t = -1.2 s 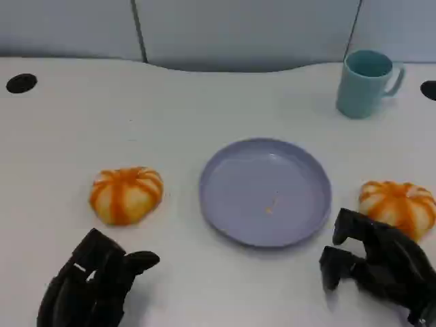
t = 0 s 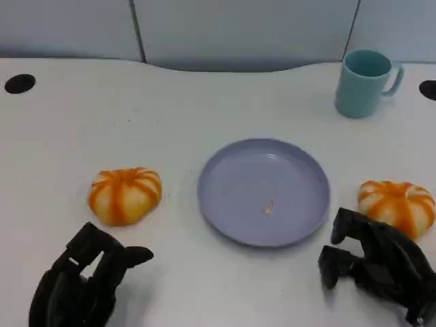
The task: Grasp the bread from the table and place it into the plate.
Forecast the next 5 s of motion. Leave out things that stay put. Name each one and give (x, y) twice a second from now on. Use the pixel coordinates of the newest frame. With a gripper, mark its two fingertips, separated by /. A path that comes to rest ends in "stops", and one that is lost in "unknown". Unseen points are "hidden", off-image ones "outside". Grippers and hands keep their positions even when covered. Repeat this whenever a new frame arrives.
orange striped bread roll: (125, 196) (125, 196) (125, 196) (125, 196) (125, 196) (127, 190) (130, 183) (137, 187) (150, 170) (170, 133) (199, 114)
left gripper: (123, 271)/(152, 255) (129, 253)/(141, 215) (124, 244)/(138, 154) (113, 226)/(139, 140) (112, 222)/(144, 163) (115, 214)/(142, 163) (117, 206)/(141, 164) (121, 212)/(141, 171) (131, 197)/(149, 156) (150, 164)/(166, 120) (179, 149)/(196, 100)
right gripper: (329, 287)/(334, 242) (326, 285)/(332, 241) (320, 286)/(326, 242) (319, 289)/(324, 244) stops

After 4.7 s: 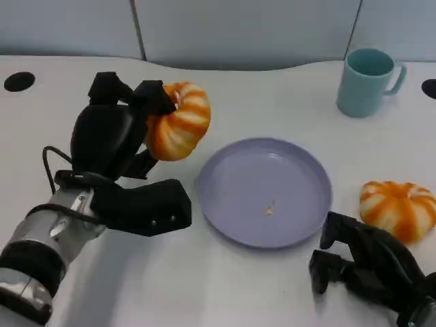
orange striped bread roll: (177, 121) (214, 109) (275, 121) (285, 168) (274, 178) (261, 190) (255, 196) stops
left gripper: (157, 154)/(173, 109) (193, 146)/(212, 95) (247, 144)/(275, 104) (253, 183)/(287, 148) (246, 192)/(278, 159) (235, 194)/(273, 146) (229, 191)/(264, 136) (228, 187)/(252, 136) (227, 183)/(240, 135) (124, 253)/(155, 223) (117, 270)/(147, 245)
right gripper: (319, 293)/(324, 248) (318, 291)/(323, 246) (315, 290)/(321, 245) (313, 290)/(320, 245) (312, 292)/(319, 246) (312, 293)/(319, 247) (314, 291)/(321, 246) (317, 289)/(324, 244) (321, 286)/(327, 241) (328, 283)/(335, 239) (337, 282)/(345, 238)

